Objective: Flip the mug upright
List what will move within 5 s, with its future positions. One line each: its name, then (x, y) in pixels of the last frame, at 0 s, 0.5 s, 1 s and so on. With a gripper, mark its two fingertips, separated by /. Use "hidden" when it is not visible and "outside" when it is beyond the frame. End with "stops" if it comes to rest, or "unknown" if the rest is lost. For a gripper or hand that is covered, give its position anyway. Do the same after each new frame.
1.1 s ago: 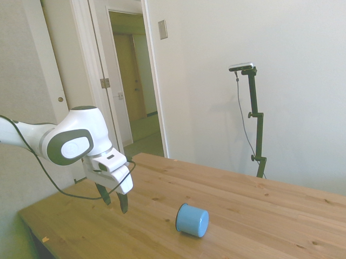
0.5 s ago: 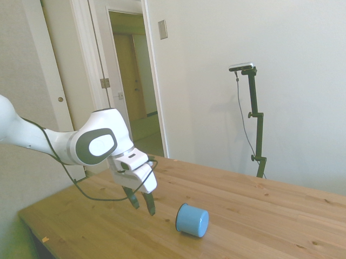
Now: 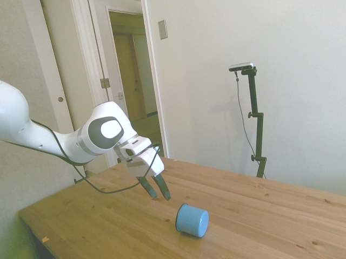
blue enamel mug: (192, 220) (192, 220) (192, 220) (192, 220) (192, 220) (192, 220) (192, 220) (194, 220) (198, 218) (199, 213) (187, 205)
gripper: (167, 198)/(155, 196) (174, 199)/(163, 201) (184, 206)/(173, 209) (191, 205)/(181, 210) (194, 206)/(186, 212) (199, 208)/(190, 214) (199, 209)/(191, 215) (198, 211)/(192, 215) (196, 211)/(193, 213) (193, 212)/(190, 214) (186, 199)/(186, 199)

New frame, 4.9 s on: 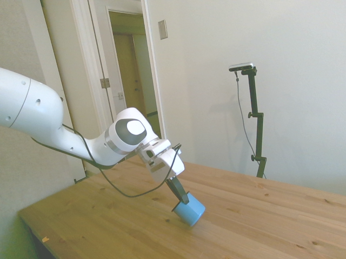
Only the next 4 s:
blue enamel mug: (189, 209) (179, 195) (167, 194) (158, 192) (154, 192) (152, 192) stops
gripper: (186, 203)/(186, 203) (179, 189)/(179, 189) (170, 189)/(170, 189) (161, 190)/(161, 190) (158, 190)/(158, 190) (156, 190)/(156, 190) (156, 191)/(156, 191) (158, 190)/(154, 186) (155, 184)/(144, 177)

